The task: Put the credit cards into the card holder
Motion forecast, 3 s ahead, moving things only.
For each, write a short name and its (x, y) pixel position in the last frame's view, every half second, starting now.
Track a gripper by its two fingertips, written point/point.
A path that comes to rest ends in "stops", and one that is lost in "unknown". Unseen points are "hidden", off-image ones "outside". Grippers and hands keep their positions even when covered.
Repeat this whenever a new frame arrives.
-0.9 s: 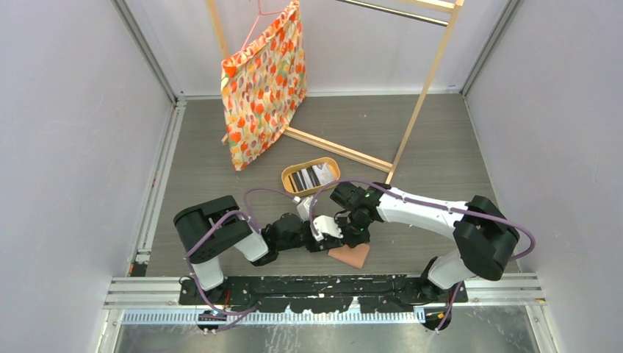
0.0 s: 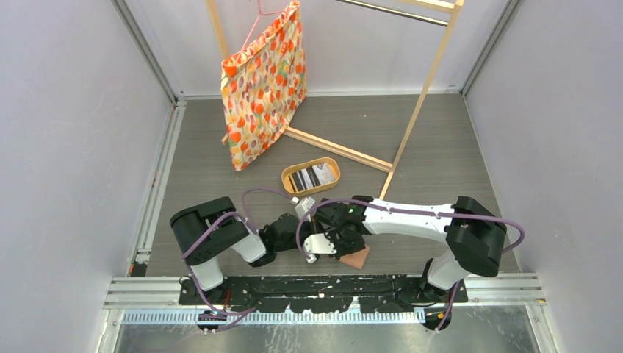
robot's left gripper: (340, 243)/(340, 243) (337, 241)/(338, 241) (305, 204)/(324, 217) (260, 173)/(288, 192) (229, 156)/(263, 172) (223, 138)/(258, 146) (223, 149)/(253, 156)
robot's right gripper: (351, 251)/(351, 251) (355, 258)/(352, 250) (378, 219)/(381, 200) (411, 163)/(442, 147) (427, 142)/(464, 135) (432, 143)/(470, 139) (436, 142)/(474, 139)

